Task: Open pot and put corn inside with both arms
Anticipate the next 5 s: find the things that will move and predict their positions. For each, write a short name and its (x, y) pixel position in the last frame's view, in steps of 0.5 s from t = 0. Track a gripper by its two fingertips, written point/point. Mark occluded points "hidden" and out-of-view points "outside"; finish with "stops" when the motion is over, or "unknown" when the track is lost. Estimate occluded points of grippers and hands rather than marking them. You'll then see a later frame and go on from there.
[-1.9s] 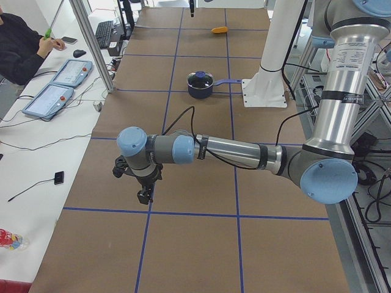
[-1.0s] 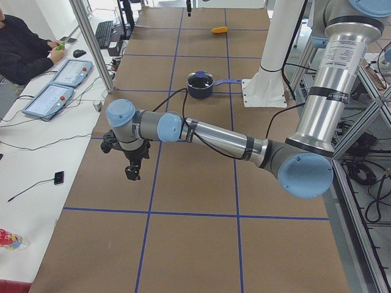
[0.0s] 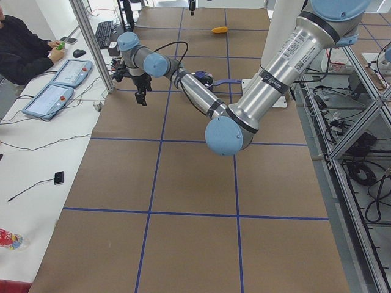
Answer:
robot's left gripper: (145, 106)/(150, 92) (160, 81)/(164, 70) (172, 72)/(176, 62) (181, 72)/(185, 62) (183, 72)/(187, 63) (188, 73)/(192, 64) (191, 75)/(195, 66) (196, 76)/(200, 67) stops
robot's right gripper: (192, 14)/(191, 9) (196, 15)/(195, 10) (204, 17)/(202, 12) (209, 20)/(206, 15) (212, 23)/(209, 19) (217, 24)/(214, 19) (220, 25)/(217, 20) (222, 26)/(218, 21) (223, 27)/(219, 23) (223, 29)/(219, 24) (223, 30)/(220, 26)

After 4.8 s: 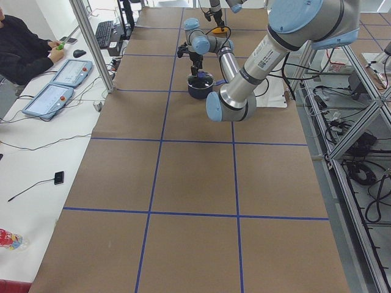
glass lid with blue knob: (200, 79) (200, 79) (200, 79) (200, 79) (200, 79) (200, 78) (198, 79) (190, 87) (182, 95) (174, 105) (169, 122)
yellow corn cob: (219, 30) (220, 31) (220, 31) (219, 31) (218, 32) (215, 32) (211, 34) (206, 40) (202, 47) (198, 54) (198, 63)
robot's left gripper: (196, 79)/(201, 69) (197, 79)/(201, 70) (197, 79)/(201, 70) (198, 79)/(202, 71) (199, 80)/(202, 73) (199, 78)/(202, 72) (197, 76)/(201, 70) (190, 81)/(194, 74) (179, 92)/(183, 85) (171, 105)/(177, 98) (165, 123)/(172, 115)
robot's right gripper: (223, 30)/(220, 26) (223, 30)/(220, 27) (222, 31)/(220, 29) (222, 32)/(220, 30) (221, 32)/(219, 30) (219, 32)/(216, 30) (209, 34)/(207, 32) (201, 37)/(199, 35) (201, 46)/(198, 44) (199, 56)/(197, 54) (200, 64)/(198, 62)

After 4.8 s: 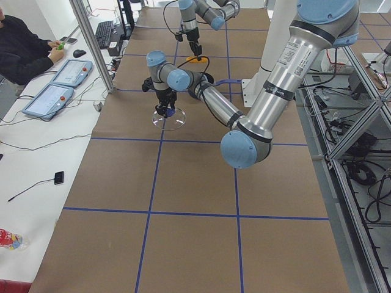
glass lid with blue knob: (169, 118) (168, 130) (167, 141) (166, 151) (166, 154) (167, 155) stops
yellow corn cob: (197, 60) (199, 70) (201, 79) (201, 85) stops
robot's left gripper: (166, 117)/(173, 110) (164, 131)/(171, 123) (164, 142)/(171, 134) (164, 152)/(171, 143) (162, 157)/(170, 149) (165, 155)/(172, 146) (166, 153)/(174, 143) (161, 150)/(171, 137) (145, 156)/(155, 141) (138, 173)/(149, 157) (137, 192)/(148, 175)
robot's right gripper: (200, 61)/(197, 59) (202, 70)/(200, 68) (205, 75)/(201, 71) (205, 74)/(200, 69) (205, 74)/(199, 69) (205, 74)/(199, 69) (205, 74)/(199, 69) (200, 71)/(195, 66) (187, 59)/(183, 54) (179, 44)/(175, 38) (179, 31)/(176, 24)

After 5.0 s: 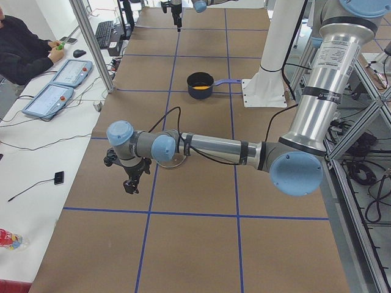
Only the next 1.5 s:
robot's left gripper: (137, 191)/(148, 174) (139, 203)/(149, 184) (142, 209)/(151, 189) (145, 212)/(153, 192)
robot's right gripper: (179, 31)/(176, 25) (183, 19)/(182, 12) (187, 12)/(188, 7) (189, 12)/(190, 6)

